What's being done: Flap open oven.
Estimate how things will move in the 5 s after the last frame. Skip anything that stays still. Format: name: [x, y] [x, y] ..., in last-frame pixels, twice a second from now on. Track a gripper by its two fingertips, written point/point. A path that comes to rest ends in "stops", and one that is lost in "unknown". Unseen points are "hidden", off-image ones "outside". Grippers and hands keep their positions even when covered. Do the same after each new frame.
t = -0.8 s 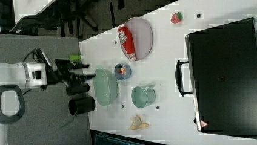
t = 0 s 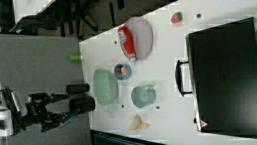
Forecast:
oven door with black handle: [186, 79] [186, 79] [186, 79] [186, 79] [186, 79] [186, 79] [186, 79] [186, 79] [185, 79] [182, 78] [180, 77]
black robot gripper: [79, 113]/[71, 96] [98, 104]/[93, 93] [118, 96]/[114, 91] [141, 89]/[138, 86] [169, 81]/[165, 79] [181, 81]/[176, 79] [190, 79]/[184, 79] [189, 78]/[184, 79] [188, 79]/[183, 79] [178, 78]/[175, 78] [172, 79]/[170, 78]

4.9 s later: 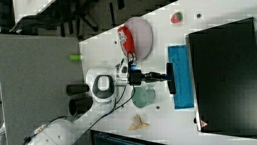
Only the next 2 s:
black robot gripper: [171, 78]/[169, 77] [174, 82]/[172, 81] [157, 77]/[154, 76] [132, 69]/[129, 67] [114, 63]/[112, 60]

